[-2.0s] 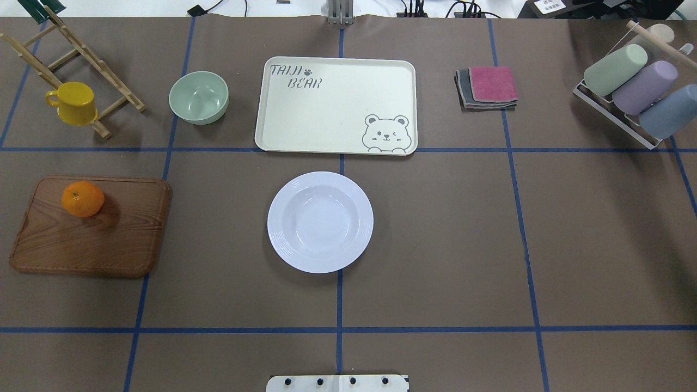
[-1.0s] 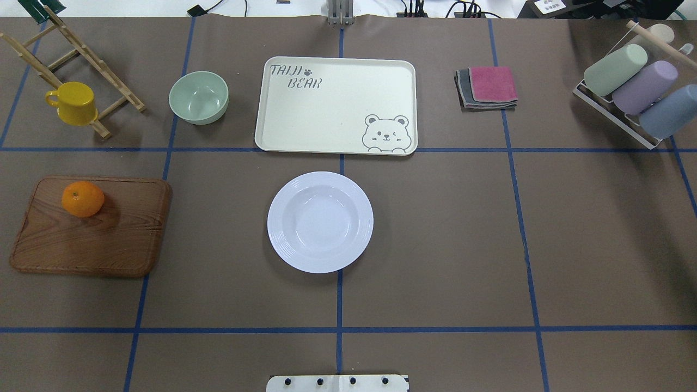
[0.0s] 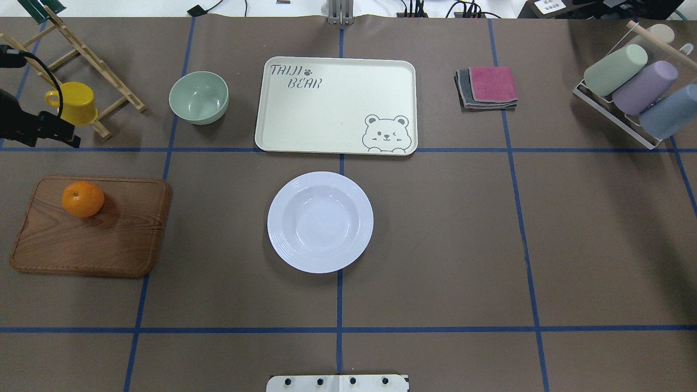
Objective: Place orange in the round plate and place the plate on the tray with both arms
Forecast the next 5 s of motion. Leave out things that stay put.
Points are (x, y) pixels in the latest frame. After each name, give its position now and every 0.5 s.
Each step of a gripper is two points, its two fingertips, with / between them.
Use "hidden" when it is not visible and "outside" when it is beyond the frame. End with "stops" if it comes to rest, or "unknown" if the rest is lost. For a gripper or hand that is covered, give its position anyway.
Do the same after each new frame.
orange: (83, 199) (83, 199) (83, 199) (83, 199) (82, 199) (82, 199) (82, 199) (86, 197) (128, 174) (182, 156) (249, 179)
robot's left gripper: (35, 141)/(76, 142) (74, 160)/(113, 166) (53, 175)/(92, 184) (45, 181)/(84, 191) (54, 179)/(93, 187) (53, 183)/(93, 191) (60, 188)/(98, 196) (67, 190)/(97, 196) (97, 178)/(127, 184) (167, 144)/(198, 148) (235, 170)/(268, 174)
robot's right gripper: outside outside (669, 162)/outside (650, 163)/(682, 167) (649, 163)/(680, 167) (649, 163)/(680, 167) (648, 163)/(680, 167) (648, 163)/(680, 167) (647, 164)/(679, 168) (644, 165)/(676, 168) (639, 167)/(670, 170)

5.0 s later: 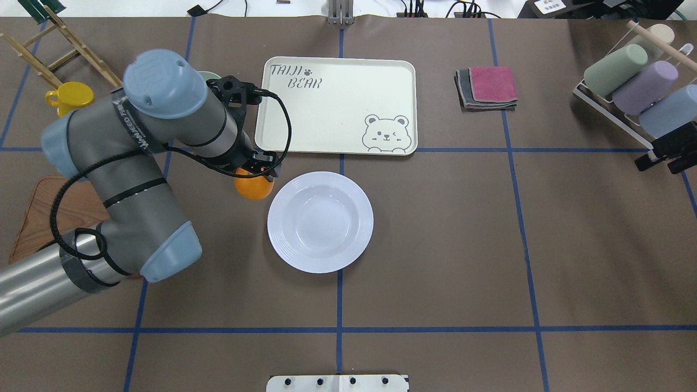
orange: (254, 182) (288, 214) (307, 230) (314, 231) stops
robot's left gripper: (239, 172)/(271, 177) (276, 205)/(307, 210) (292, 221)/(323, 227) (288, 221)/(329, 228) (275, 202)/(315, 211) (212, 149)/(251, 163) (152, 127)/(190, 142) (91, 117)/(130, 134) (53, 118)/(90, 136) (42, 122)/(77, 140) (38, 121)/(73, 139)
robot's right gripper: (638, 167)/(669, 170) (634, 168)/(664, 171) (596, 163)/(627, 166) (549, 159)/(577, 160) (507, 148)/(535, 150) (465, 147)/(494, 148) (431, 151)/(462, 151) (391, 176)/(423, 178) (361, 200)/(394, 205) (345, 214)/(378, 220) (336, 220)/(367, 228)

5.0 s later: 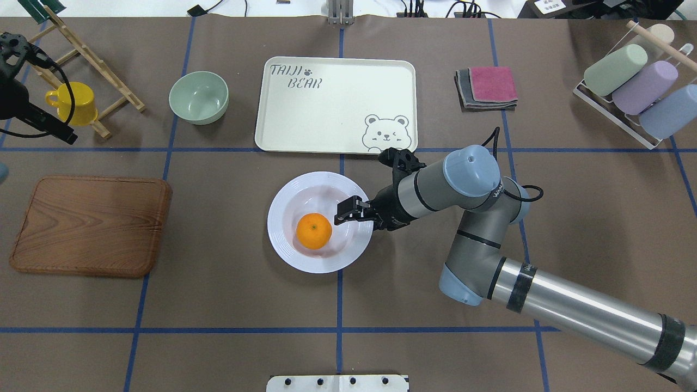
orange: (314, 231) (301, 232) (301, 232) (300, 199) (295, 168) (299, 143) (314, 120) (323, 104) (319, 94) (318, 94) (323, 97)
white round plate: (320, 222) (307, 223) (307, 223) (310, 193) (310, 167) (311, 148) (324, 124) (332, 106) (329, 96) (330, 98) (335, 105)
robot's left gripper: (38, 121)/(72, 139) (37, 120)/(72, 138) (39, 123)/(73, 140) (34, 124)/(68, 141) (33, 123)/(67, 141) (32, 122)/(66, 140) (30, 120)/(64, 138) (29, 120)/(63, 137) (28, 120)/(62, 137) (26, 118)/(60, 136) (24, 116)/(59, 133)
robot's right gripper: (336, 221)/(366, 228) (343, 227)/(351, 229) (343, 226)/(351, 228) (345, 194)/(351, 196) (341, 157)/(344, 159) (335, 140)/(337, 142) (354, 118)/(356, 120) (367, 100)/(369, 102) (357, 93)/(359, 95) (356, 95)/(363, 102) (374, 101)/(401, 123)

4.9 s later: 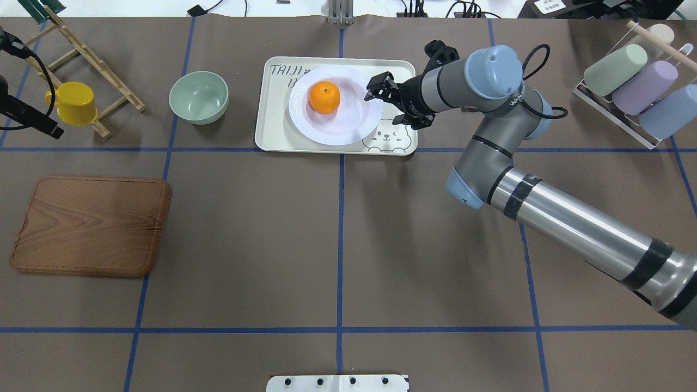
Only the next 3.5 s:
robot's left gripper: (24, 116)/(59, 134) (24, 114)/(59, 132) (24, 112)/(59, 129) outside/(24, 119) outside outside outside outside
robot's right gripper: (367, 98)/(391, 120) (419, 107)/(446, 129) (525, 134)/(553, 149) (608, 178)/(638, 185) (662, 207)/(694, 210) outside outside outside

